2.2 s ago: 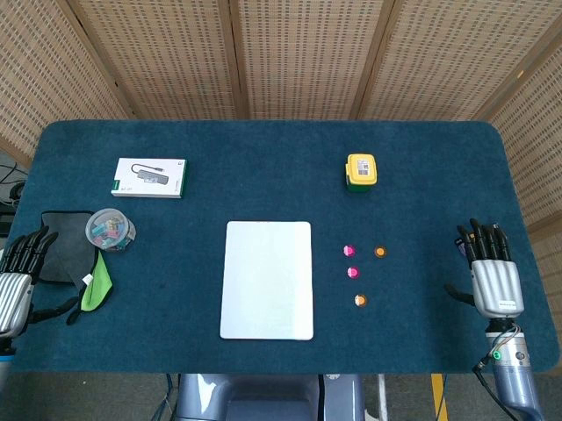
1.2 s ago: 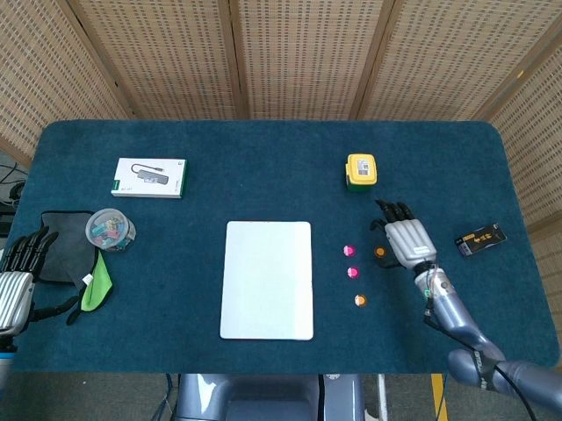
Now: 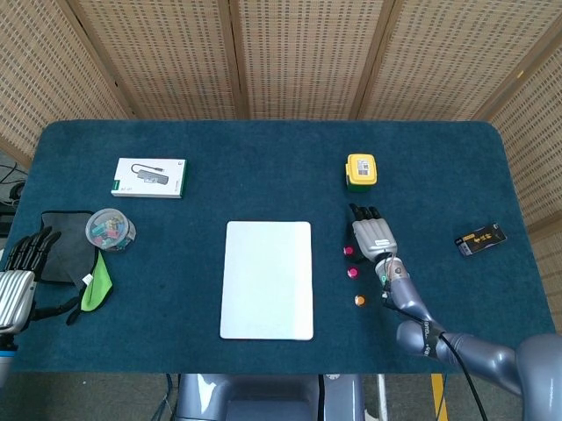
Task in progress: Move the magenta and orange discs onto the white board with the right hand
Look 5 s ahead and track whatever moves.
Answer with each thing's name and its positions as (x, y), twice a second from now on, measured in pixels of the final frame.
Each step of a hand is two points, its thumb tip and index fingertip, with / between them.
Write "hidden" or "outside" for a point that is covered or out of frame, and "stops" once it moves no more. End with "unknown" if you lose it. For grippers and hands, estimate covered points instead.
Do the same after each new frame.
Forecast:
magenta disc: (349, 251) (349, 251) (348, 252) (332, 249) (294, 246) (275, 256) stops
right robot hand: (349, 258)/(348, 239) (349, 259)/(348, 243) (348, 259)/(347, 245) (333, 257)/(332, 242) (296, 254)/(294, 239) (300, 256)/(296, 230) (348, 257)/(345, 230) (377, 261)/(375, 240) (380, 260)/(378, 244) stops

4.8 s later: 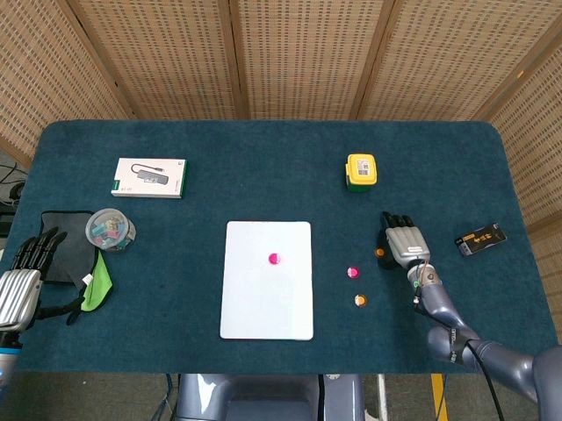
orange disc: (379, 253) (374, 252) (325, 253) (292, 266) (273, 289) (273, 295) stops
right robot hand: (380, 261)/(379, 246) (375, 260)/(375, 245) (328, 261)/(322, 246) (296, 274)/(292, 260) (278, 296)/(270, 282) (302, 289)/(288, 259) (338, 283)/(327, 258) (353, 282)/(348, 263) (352, 282)/(349, 265) (353, 283)/(352, 269) (343, 282)/(341, 267)

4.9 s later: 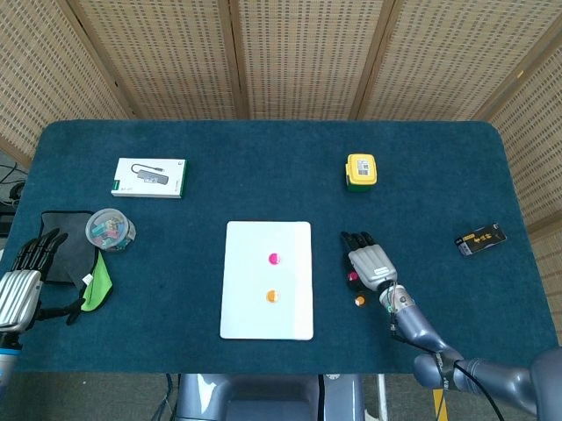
magenta disc: (352, 276) (313, 263) (296, 259) stops
right robot hand: (351, 284)/(350, 269) (310, 272)/(307, 259) (292, 266)/(292, 253) (292, 266)/(287, 247) (325, 268)/(316, 243) (363, 288)/(354, 262) (371, 306)/(364, 283) (366, 310)/(360, 291) (363, 309)/(357, 293) (362, 309)/(357, 294) (355, 306)/(350, 292)

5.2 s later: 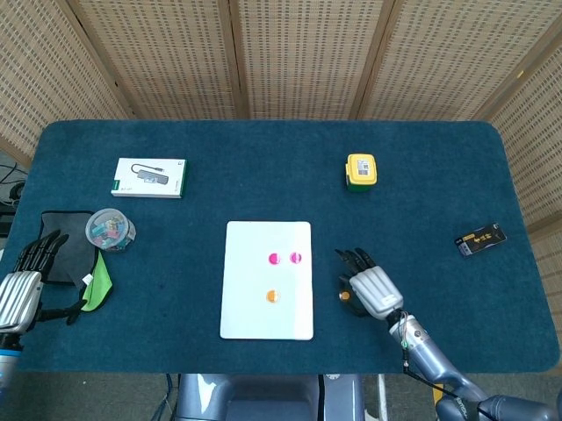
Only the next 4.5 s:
orange disc: (344, 296) (306, 291) (299, 289) (296, 290) stops
right robot hand: (348, 303)/(342, 289) (309, 300)/(302, 285) (300, 296)/(295, 282) (298, 298)/(292, 284) (298, 301)/(292, 287) (298, 302)/(292, 288) (298, 302)/(291, 287) (299, 301)/(288, 281) (325, 293)/(313, 257) (404, 275)/(407, 213)

